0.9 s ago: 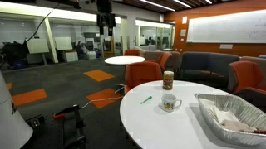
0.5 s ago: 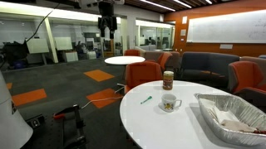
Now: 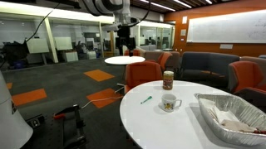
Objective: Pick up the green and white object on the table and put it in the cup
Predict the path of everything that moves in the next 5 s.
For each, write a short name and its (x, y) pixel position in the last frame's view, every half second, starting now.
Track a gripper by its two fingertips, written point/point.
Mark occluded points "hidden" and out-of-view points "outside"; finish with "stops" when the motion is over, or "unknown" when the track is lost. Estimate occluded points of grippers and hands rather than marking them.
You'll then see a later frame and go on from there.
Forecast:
green and white pen: (146, 100) (146, 100) (146, 100) (146, 100) (146, 100) (146, 100) (146, 100) (148, 98) (151, 92) (155, 87) (159, 88)
gripper: (131, 56)/(122, 54) (141, 74)/(131, 71) (145, 86)/(136, 82) (147, 94)/(138, 90) (146, 100)/(138, 97) (145, 102)/(139, 99) (142, 103)/(140, 102) (143, 98)/(142, 98) (146, 87)/(145, 86) (149, 80)/(148, 79) (154, 88)/(153, 87)

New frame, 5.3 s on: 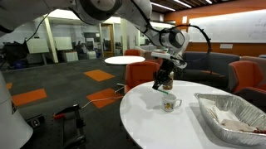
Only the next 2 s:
green and white pen: (162, 91) (165, 93) (166, 95) (165, 97) (165, 99)
gripper: (155, 90)/(154, 89) (156, 92)/(155, 91) (163, 90)/(159, 87) (170, 84)/(164, 79) (174, 82)/(167, 77)

